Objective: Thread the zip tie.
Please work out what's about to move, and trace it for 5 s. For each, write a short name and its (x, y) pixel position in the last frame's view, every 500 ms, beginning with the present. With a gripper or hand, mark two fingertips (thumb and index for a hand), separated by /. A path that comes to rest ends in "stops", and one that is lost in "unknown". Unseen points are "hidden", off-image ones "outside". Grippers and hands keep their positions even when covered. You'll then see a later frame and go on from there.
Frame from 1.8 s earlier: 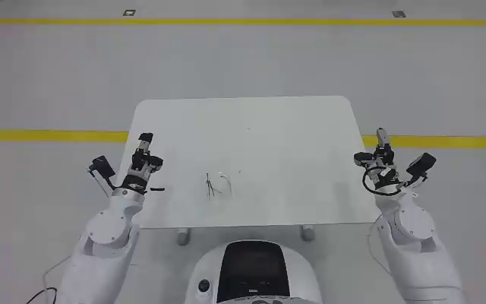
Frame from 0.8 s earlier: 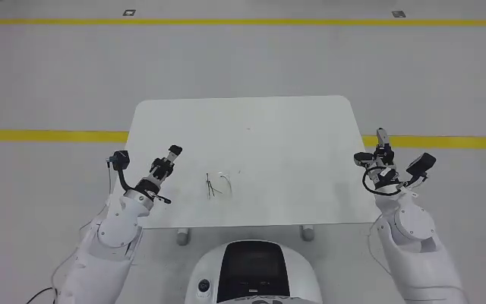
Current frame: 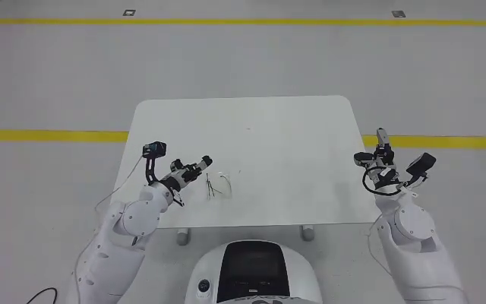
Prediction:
robot's left gripper: (181, 166)/(211, 159) (192, 176)/(230, 180) (192, 176)/(230, 180) (195, 170)/(235, 177) (195, 174)/(235, 180) (188, 175)/(226, 178) (190, 180)/(230, 182) (199, 186)/(238, 188) stops

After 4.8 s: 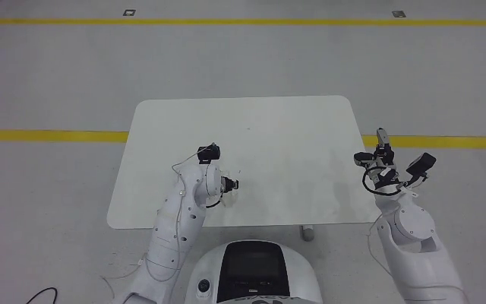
clear plastic container: (219, 186) (219, 186) (219, 186) (219, 186) (217, 187) (214, 188) (212, 189) stops
robot's left gripper: (199, 186)/(239, 185) (201, 185)/(240, 186) (217, 184)/(231, 184) (222, 183)/(223, 183) (213, 186)/(213, 186) (202, 186)/(203, 186) (207, 185)/(207, 185) (206, 190)/(214, 189) (200, 192)/(214, 191) (206, 192)/(210, 192) (209, 190)/(209, 190)

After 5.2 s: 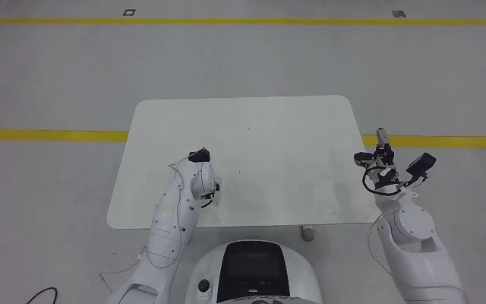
black zip tie: hidden hidden (210, 188) (214, 188) (216, 189) (217, 189) (215, 188) (217, 185) (213, 199) (216, 200) (212, 187)
robot's left gripper: (209, 190)/(210, 190) (212, 188)/(212, 188) (215, 187)/(215, 187) (215, 189)/(215, 189) (218, 187)/(218, 187) (218, 187)/(218, 187) (216, 188)/(216, 188) (218, 185)/(218, 185) (217, 202)/(217, 202) (216, 202)/(216, 202) (215, 186)/(215, 186)

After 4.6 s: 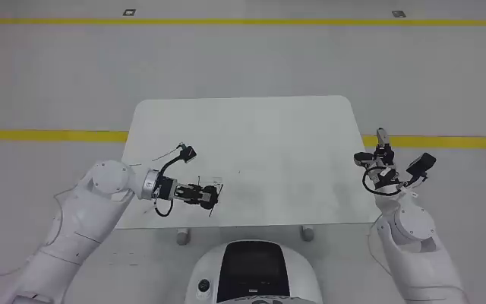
black zip tie: (216, 200) (211, 184) (200, 173) (203, 176) (208, 177) (210, 176) (210, 176) (207, 173) (201, 170) (200, 175) (200, 181)
robot's left gripper: (218, 199)/(218, 199) (213, 182)/(213, 182) (203, 170)/(202, 170) (203, 172)/(203, 172) (212, 176)/(211, 176) (212, 175)/(212, 175) (212, 174)/(212, 174) (212, 173)/(212, 173) (204, 174)/(204, 174) (203, 177)/(204, 177) (201, 180)/(202, 180)
robot's right gripper: (382, 127)/(359, 153) (382, 127)/(359, 153) (382, 127)/(359, 153) (382, 127)/(359, 153) (382, 127)/(359, 153) (381, 127)/(359, 153) (309, 135)/(311, 155) (286, 140)/(296, 158) (261, 160)/(275, 171) (250, 165)/(267, 173) (242, 182)/(256, 185)

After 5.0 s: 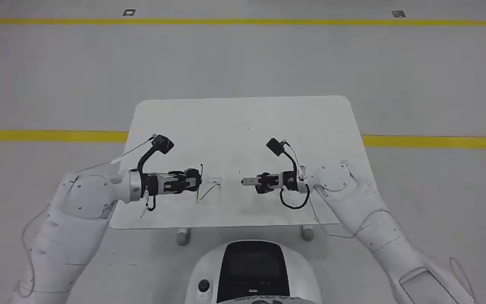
black zip tie: (200, 181) (197, 195) (203, 194) (209, 194) (210, 191) stops
robot's left gripper: (201, 180)/(202, 180) (199, 193)/(199, 194) (204, 198)/(204, 198) (212, 195)/(212, 195) (212, 189)/(212, 189) stops
robot's right gripper: (242, 182)/(256, 185) (229, 179)/(240, 184) (225, 177)/(232, 185) (228, 176)/(223, 192) (225, 164)/(221, 182) (221, 160)/(219, 180) (219, 150)/(216, 177) (218, 153)/(217, 182) (210, 167)/(210, 175) stops

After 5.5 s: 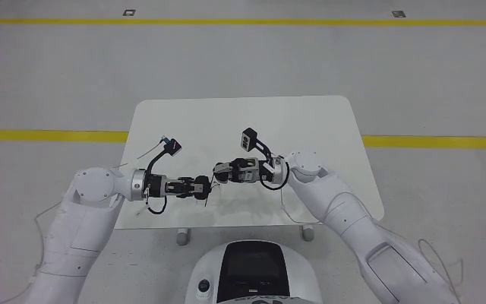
black zip tie: (210, 188) (212, 175) (214, 162) (216, 152) (216, 146) (215, 145) (213, 146) (213, 147) (212, 148) (213, 151) (217, 154)
robot's left gripper: (211, 188)/(211, 188) (210, 187)/(212, 189) (204, 185)/(207, 187) (208, 166)/(205, 156) (211, 165)/(205, 152) (215, 160)/(201, 144) (215, 160)/(200, 142) (217, 159)/(204, 142) (217, 158)/(205, 141) (217, 154)/(211, 145) (218, 154)/(214, 146)
robot's right gripper: (213, 170)/(213, 171) (216, 165)/(216, 165) (218, 156)/(218, 156) (224, 139)/(223, 139) (226, 132)/(226, 133) (224, 135)/(224, 135) (223, 136)/(223, 137) (225, 136)/(224, 136) (219, 141)/(219, 141) (223, 143)/(223, 143) (226, 146)/(226, 146)

